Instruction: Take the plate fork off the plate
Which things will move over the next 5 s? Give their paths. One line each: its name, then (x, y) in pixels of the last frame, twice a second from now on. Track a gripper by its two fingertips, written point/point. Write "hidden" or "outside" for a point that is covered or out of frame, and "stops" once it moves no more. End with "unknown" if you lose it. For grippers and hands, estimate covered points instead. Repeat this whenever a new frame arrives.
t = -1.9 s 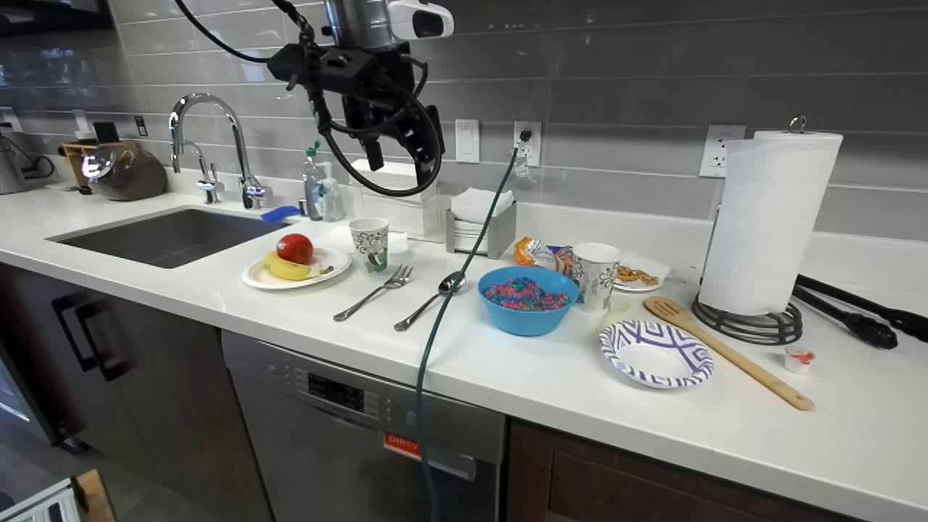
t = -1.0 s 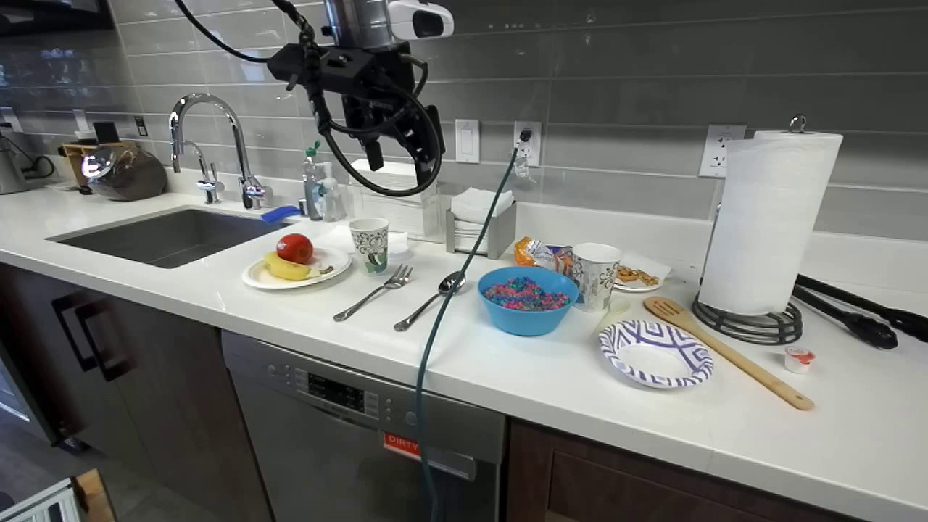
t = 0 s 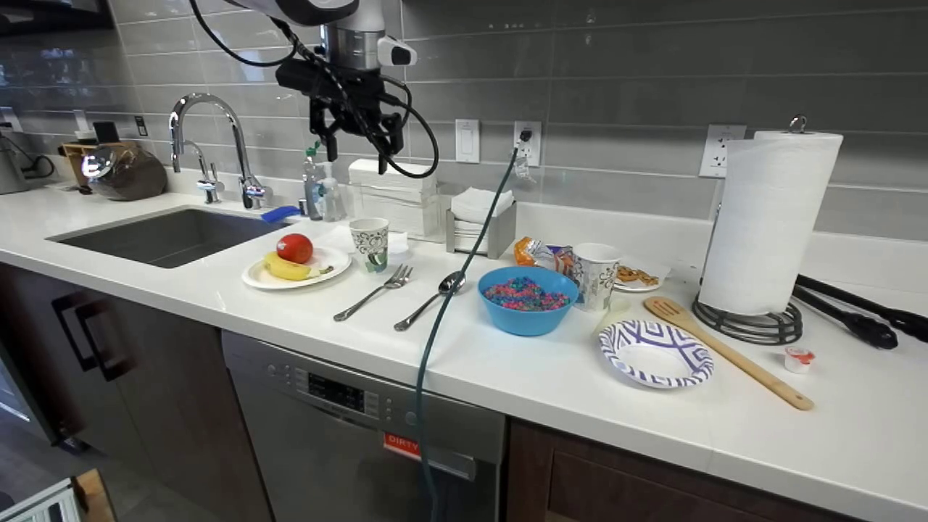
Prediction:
gripper: (382, 173)/(336, 162) (368, 175)/(321, 164) (375, 183)/(328, 174) (348, 188)/(300, 181) (322, 197)/(275, 190) (329, 224)/(283, 218) (328, 226)/(283, 220) (320, 243)/(275, 239) (323, 252)/(284, 253) (332, 259)/(312, 260) (335, 263)/(313, 264)

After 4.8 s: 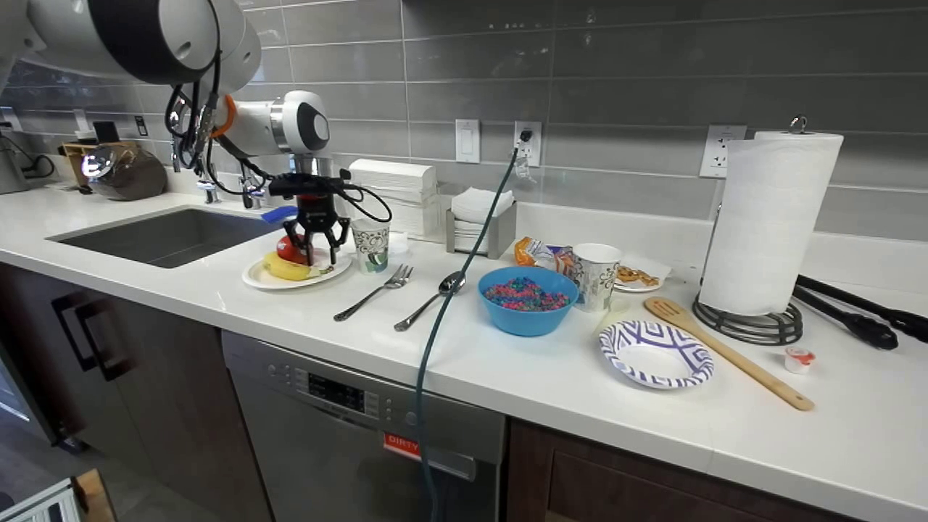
white plastic fork: (318, 264) (316, 265) (314, 267) (312, 268) (304, 253) (274, 225) (240, 219) (237, 225) (238, 237) (239, 262) (258, 277)
gripper: (335, 263)/(313, 265) (333, 259)/(314, 261) (325, 266)/(312, 267) (319, 271)/(314, 272) (317, 255)/(311, 255) (289, 220)/(284, 221) (259, 214)/(255, 216) (261, 224)/(257, 225) (264, 232)/(259, 233) (265, 262)/(261, 263) (289, 282)/(287, 282)

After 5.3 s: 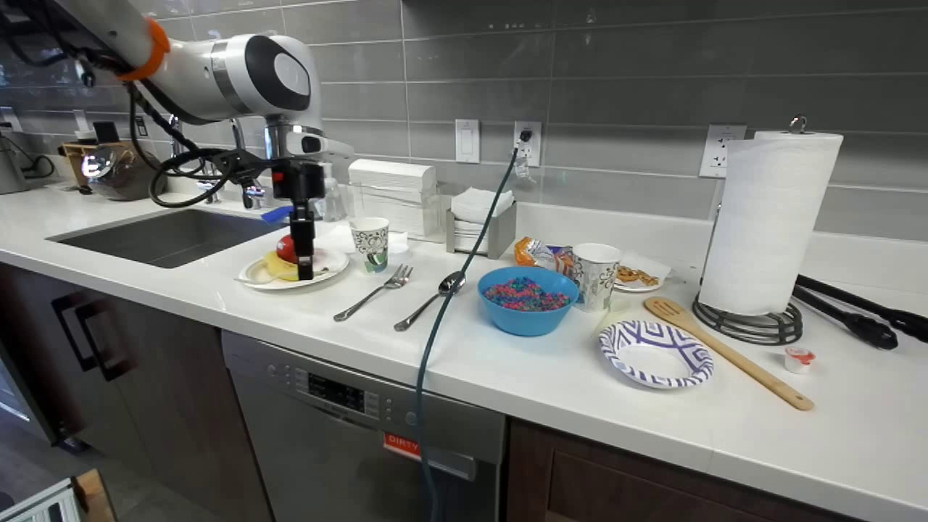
white plastic fork: (280, 277) (299, 271) (303, 274) (314, 283) (320, 292) (325, 299) stops
gripper: (309, 280)/(308, 279) (324, 274)/(325, 273) (326, 278)/(327, 277) (337, 285)/(338, 284) (338, 292)/(338, 290) (349, 294)/(348, 289) (341, 266)/(328, 255) (318, 234)/(288, 234) (320, 211)/(278, 218) (325, 206)/(279, 215) (331, 190)/(280, 204)

